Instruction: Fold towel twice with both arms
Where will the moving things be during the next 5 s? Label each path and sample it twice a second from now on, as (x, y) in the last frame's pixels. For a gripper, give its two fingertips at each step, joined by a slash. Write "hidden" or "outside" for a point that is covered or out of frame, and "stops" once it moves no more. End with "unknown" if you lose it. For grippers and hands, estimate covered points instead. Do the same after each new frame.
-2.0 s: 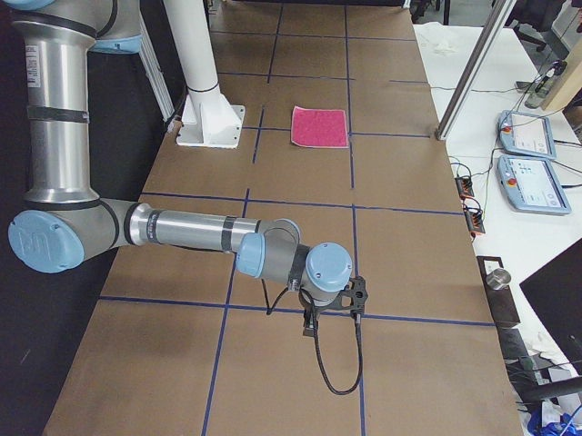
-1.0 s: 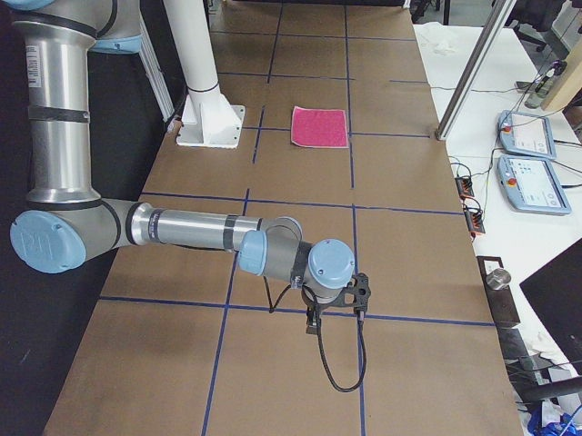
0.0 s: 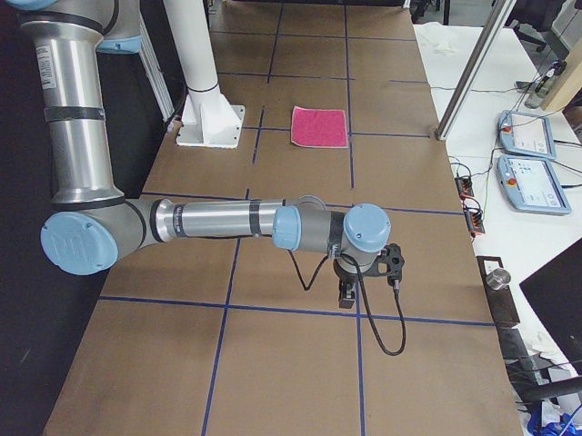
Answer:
robot's left gripper: outside/(337, 4) (337, 20)/(340, 27) (324, 55)/(330, 63) (302, 85)/(308, 94) (292, 98)/(297, 106) (294, 105)/(298, 112) (295, 108)/(298, 112) stops
robot's right gripper: (342, 267)/(341, 300) (356, 240)/(358, 270) (363, 202)/(363, 228) (355, 166)/(352, 189) (345, 150)/(343, 172) (336, 142)/(333, 162) (329, 139)/(324, 159) (322, 138)/(317, 157) (308, 134)/(301, 152) (302, 134)/(295, 148) (299, 139)/(294, 150)

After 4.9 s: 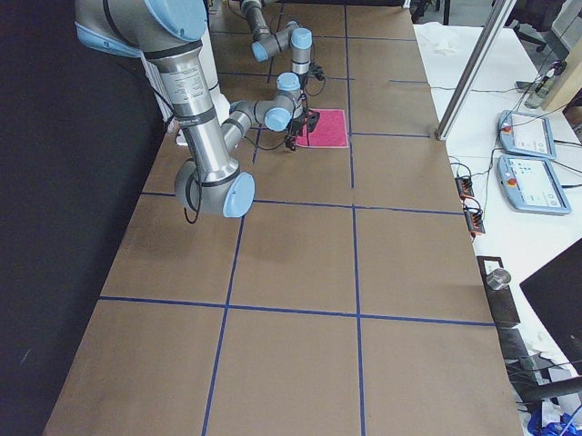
pink and grey towel: (319, 127) (319, 127) (320, 127) (322, 127) (326, 126) (330, 125) (332, 124) (334, 124) (335, 124) stops
robot's left gripper: (297, 110)/(297, 110) (297, 110)/(297, 110) (297, 110)/(297, 110) (300, 108)/(300, 108) (307, 105)/(307, 105) (314, 103)/(314, 103) (324, 107)/(324, 107) (334, 105)/(334, 105) (336, 105)/(339, 108) (340, 96)/(351, 104) (341, 95)/(352, 103)
robot's right gripper: (300, 136)/(293, 150) (297, 144)/(295, 148) (296, 145)/(296, 145) (301, 142)/(301, 142) (312, 139)/(312, 139) (323, 137)/(323, 137) (333, 137)/(333, 137) (339, 139)/(339, 139) (343, 140)/(342, 140) (350, 140)/(350, 140) (357, 142)/(356, 145)

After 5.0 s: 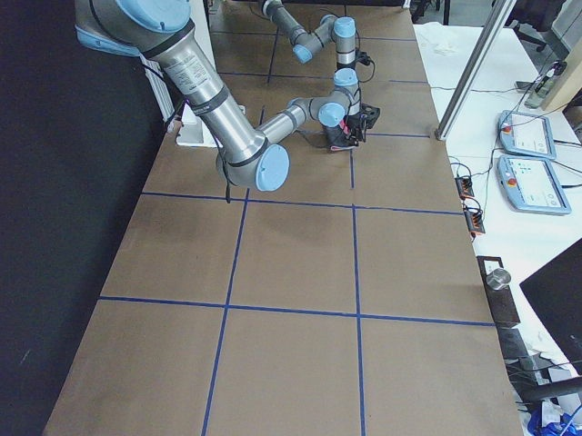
robot's left gripper: (341, 95)/(352, 103) (335, 95)/(345, 103) (316, 105)/(324, 111) (316, 110)/(321, 114) (321, 108)/(326, 112) (321, 110)/(326, 114) (321, 113)/(325, 116) (329, 110)/(329, 110) (333, 110)/(333, 110) (337, 125)/(337, 125) (340, 142)/(340, 142)
robot's right gripper: (358, 142)/(356, 145) (372, 135)/(365, 149) (383, 132)/(374, 149) (386, 137)/(377, 155) (385, 143)/(377, 162) (385, 146)/(377, 164) (385, 147)/(377, 166) (382, 148)/(374, 167) (381, 150)/(373, 171) (360, 163)/(352, 185) (352, 176)/(344, 198)

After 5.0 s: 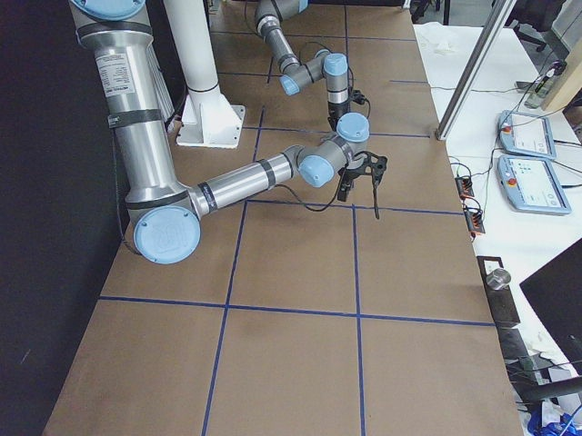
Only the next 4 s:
robot's left gripper: (340, 143)/(340, 143) (338, 144)/(345, 149) (338, 124)/(351, 131) (332, 82)/(341, 90) (333, 42)/(338, 50) (331, 10)/(333, 18) outside outside outside
robot's right gripper: (351, 177)/(344, 199) (350, 181)/(342, 203) (348, 191)/(343, 214) (342, 217)/(341, 243) (334, 246)/(339, 274) (313, 261)/(314, 292) (304, 271)/(302, 303) stops

